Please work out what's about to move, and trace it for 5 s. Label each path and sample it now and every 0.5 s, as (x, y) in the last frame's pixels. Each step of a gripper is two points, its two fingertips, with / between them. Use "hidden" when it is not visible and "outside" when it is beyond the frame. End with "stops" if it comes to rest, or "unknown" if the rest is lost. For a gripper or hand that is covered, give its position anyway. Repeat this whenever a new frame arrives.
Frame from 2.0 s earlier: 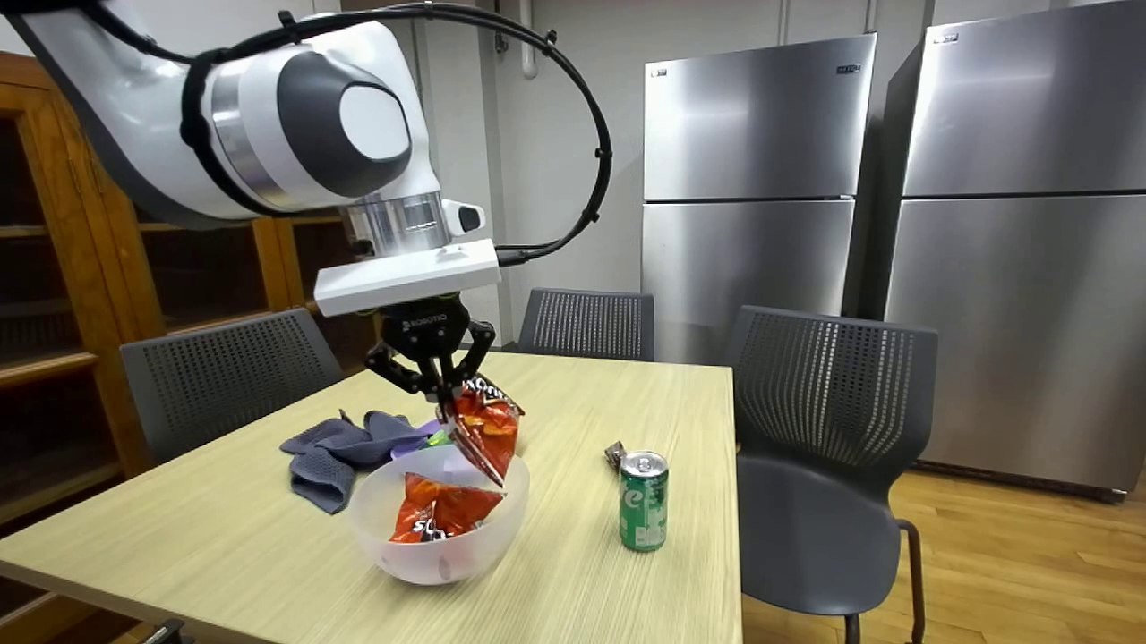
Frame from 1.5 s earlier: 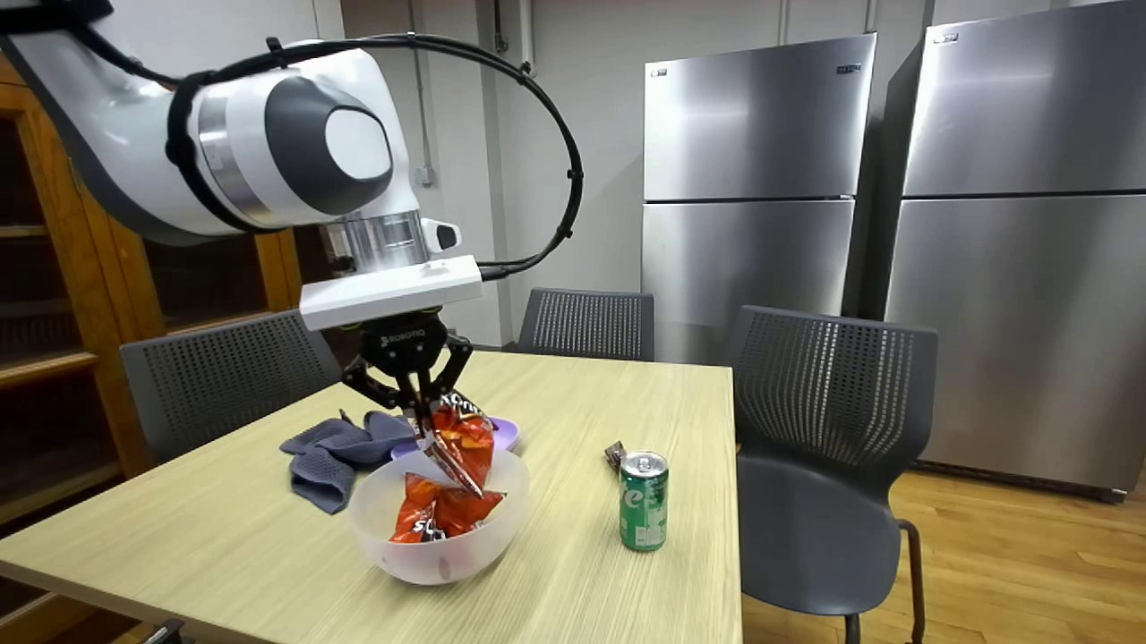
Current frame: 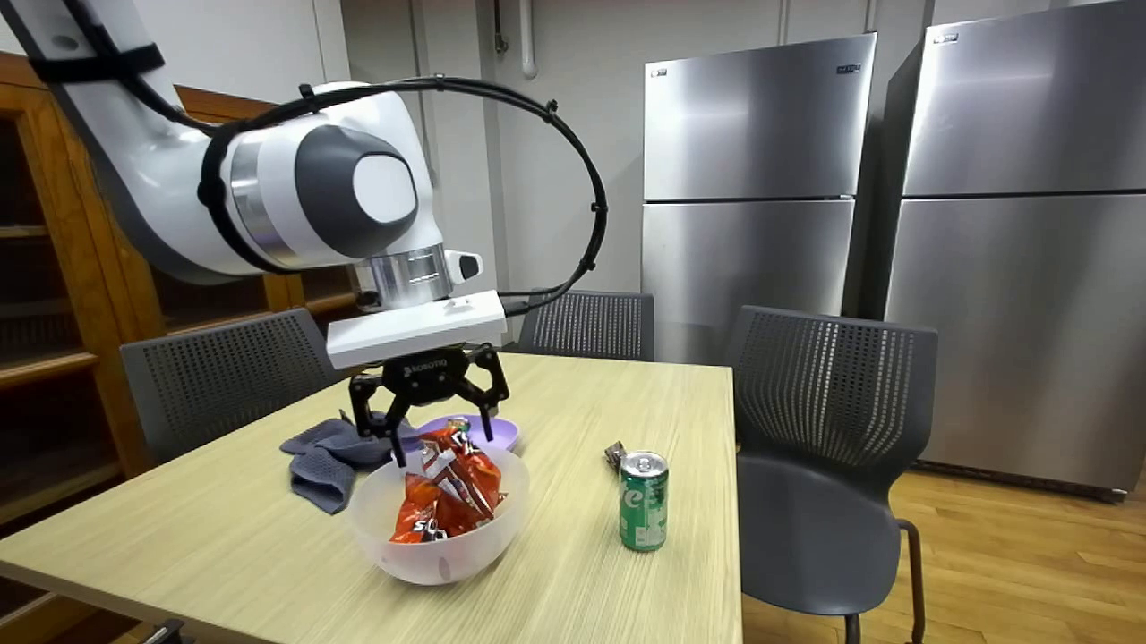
gripper: (483, 438)/(407, 463) (524, 415)/(447, 439) (562, 396)/(492, 419) (590, 401)/(524, 422) (621, 410)/(559, 427) (639, 421)/(582, 436) (645, 436)/(590, 450) (648, 452)/(594, 466) (646, 461)/(600, 473) (632, 470)/(617, 474) (632, 463)/(625, 464)

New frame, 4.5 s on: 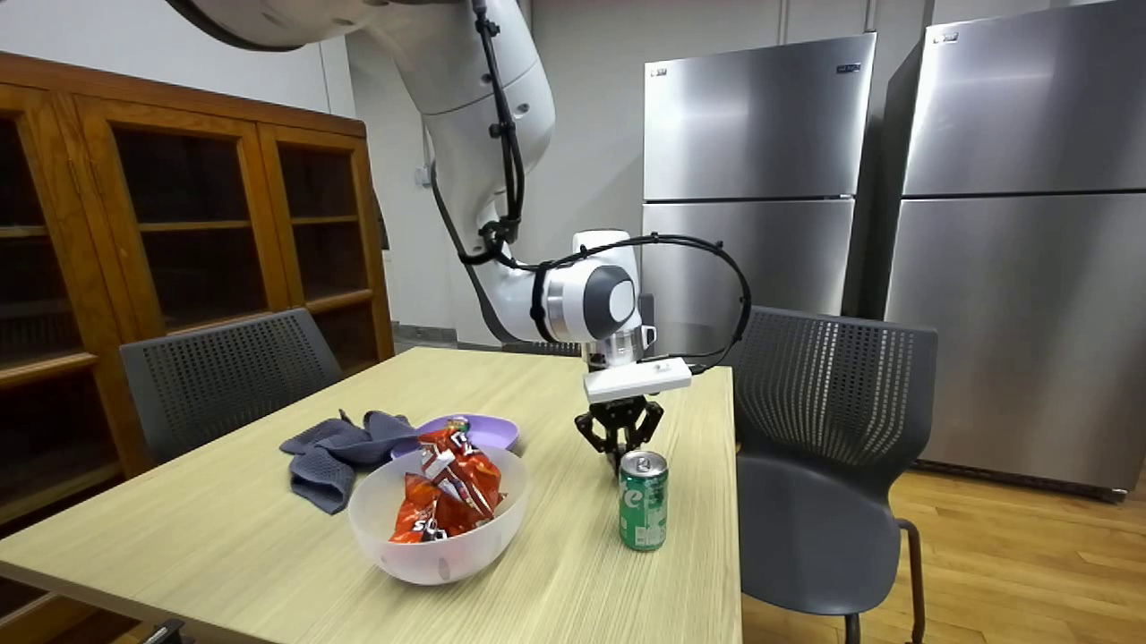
dark wrapped candy bar: (621, 462) (626, 454) (618, 431) (580, 414) (527, 400) (497, 395) (480, 395) (465, 398) (450, 407) (445, 423) (450, 435)
gripper: (631, 470)/(618, 474) (633, 461)/(625, 463) (622, 438)/(614, 439) (585, 420)/(577, 420) (534, 407)/(526, 406) (500, 402)/(492, 401) (489, 403)/(482, 401) (471, 403)/(464, 401) (459, 412)/(451, 411) (452, 429)/(444, 427) (457, 444)/(450, 442)

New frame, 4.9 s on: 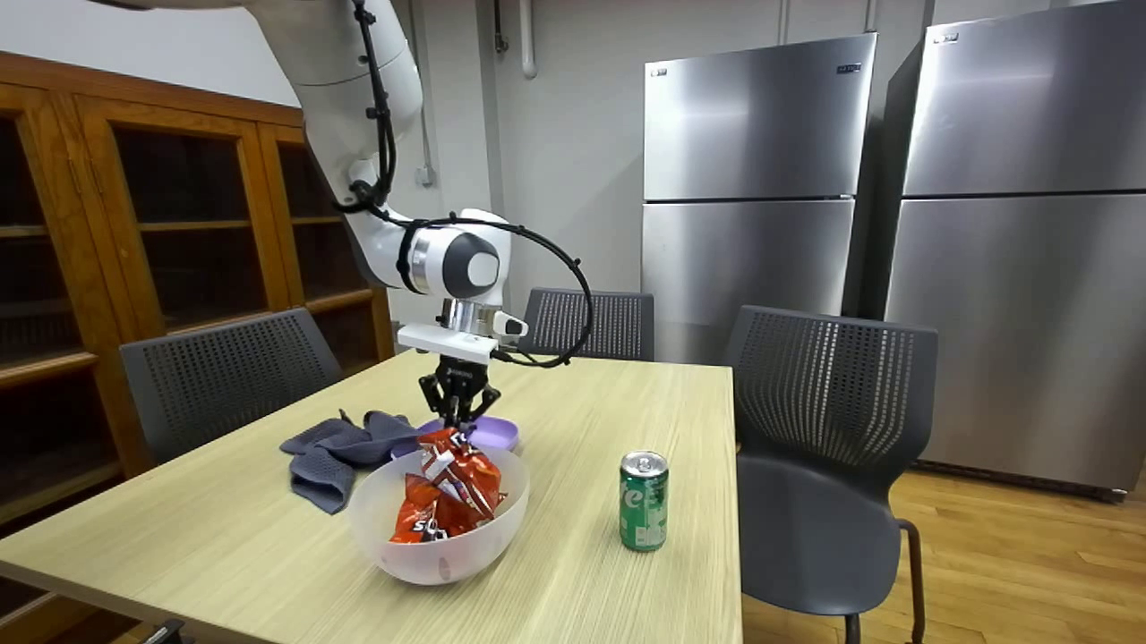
red chip bag: (458, 471) (458, 471) (458, 471) (458, 471) (458, 471) (458, 471) (458, 471) (448, 471) (285, 473) (122, 476) (298, 473)
dark wrapped candy bar: (449, 435) (453, 436) (453, 437) (453, 437) (453, 437) (453, 437) (453, 437) (443, 437) (292, 437) (141, 437) (304, 437)
gripper: (456, 443)/(449, 441) (464, 447)/(451, 444) (486, 436)/(445, 427) (497, 411)/(444, 405) (504, 391)/(445, 395) (500, 387)/(435, 397) (485, 387)/(415, 397) (477, 388)/(402, 397) stops

